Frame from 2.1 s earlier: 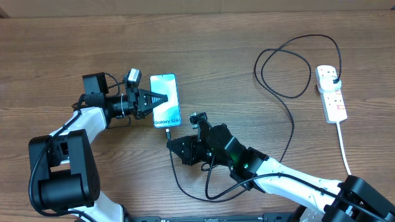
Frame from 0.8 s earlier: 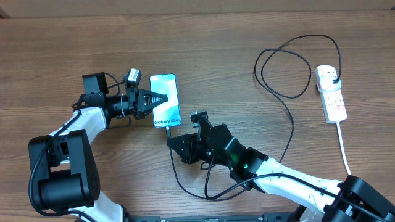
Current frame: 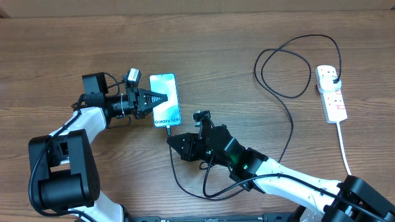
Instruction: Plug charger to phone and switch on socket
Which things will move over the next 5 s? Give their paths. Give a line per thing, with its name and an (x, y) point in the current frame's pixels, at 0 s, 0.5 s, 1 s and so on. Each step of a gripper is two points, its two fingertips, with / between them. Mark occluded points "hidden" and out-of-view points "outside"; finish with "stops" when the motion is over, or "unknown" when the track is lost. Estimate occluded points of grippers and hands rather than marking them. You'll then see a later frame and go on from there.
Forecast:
robot's right gripper: (170, 139)/(170, 139) (171, 137)/(171, 137) (171, 135)/(171, 135) (171, 134)/(171, 134) (169, 132)/(169, 132) (169, 131)/(169, 131) (169, 130)/(169, 130) (169, 130)/(169, 130) (170, 128)/(170, 128) (161, 123)/(175, 121) (177, 101)/(193, 102)

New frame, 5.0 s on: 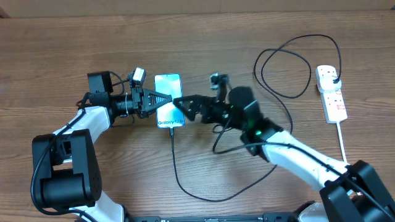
Galaxy smartphone: (170, 101) (177, 102) (179, 103) (181, 103) (182, 104) (186, 106) stops
black charger cable plug: (172, 131) (177, 134) (179, 135) (181, 135) (181, 136) (184, 137) stops
robot's left gripper: (171, 99)/(171, 99) (177, 101)/(177, 101) (177, 100)/(177, 100) (182, 101)/(182, 101) (184, 102)/(184, 102) (187, 104)/(187, 104) stops
robot's right gripper: (177, 101)/(193, 102) (190, 116)/(203, 121) (186, 121)/(198, 123) (186, 121)/(198, 124) (188, 124)/(194, 125) (190, 123)/(192, 124) (189, 122)/(191, 123) stops

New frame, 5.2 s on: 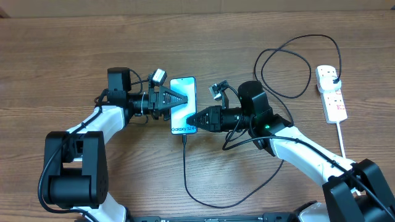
Galaxy smartphone: (184, 105) (194, 108) (207, 115) (212, 118) (215, 118) (218, 118) (218, 118) (212, 119) (212, 120) (210, 120) (209, 121)
black charger cable plug: (184, 139) (194, 139) (204, 145) (208, 146) (211, 146) (214, 146) (214, 146) (210, 148) (209, 148) stops
robot's left gripper: (188, 108)/(187, 99) (184, 106)/(183, 95) (169, 99)/(172, 87) (159, 96)/(168, 83) (142, 95)/(157, 80) (125, 96)/(142, 80) stops
robot's right gripper: (189, 121)/(189, 121) (200, 123)/(200, 123) (210, 129)/(210, 129) (217, 132)/(217, 132) (219, 130)/(219, 131) (220, 131)/(220, 131) (220, 131)/(220, 131) (214, 133)/(214, 133) stops

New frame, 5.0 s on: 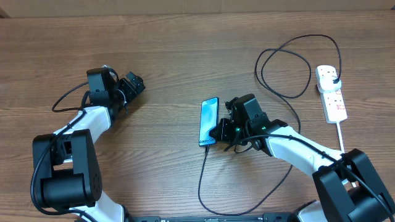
robot's right gripper: (212, 134)/(213, 134) (212, 135)/(214, 135) (214, 132)/(216, 133) (215, 132)/(219, 133) (216, 132)/(220, 133) (216, 131)/(222, 133) (215, 131)/(224, 133) (214, 130)/(227, 133) (210, 127)/(229, 132) (218, 132)/(242, 138) (219, 120)/(248, 126)

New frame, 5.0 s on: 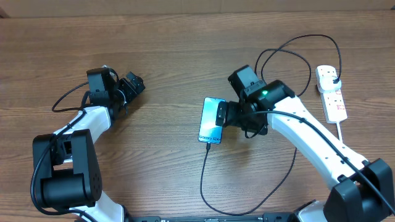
robot's right gripper: (219, 122)/(248, 128) (240, 93)/(269, 104) (283, 81)/(310, 98) (305, 74)/(327, 98) (333, 81)/(352, 107) (334, 94)/(350, 118) (337, 92)/(350, 117) (346, 91)/(357, 117) (349, 91)/(359, 117) (343, 94)/(354, 119) (341, 94)/(354, 118)

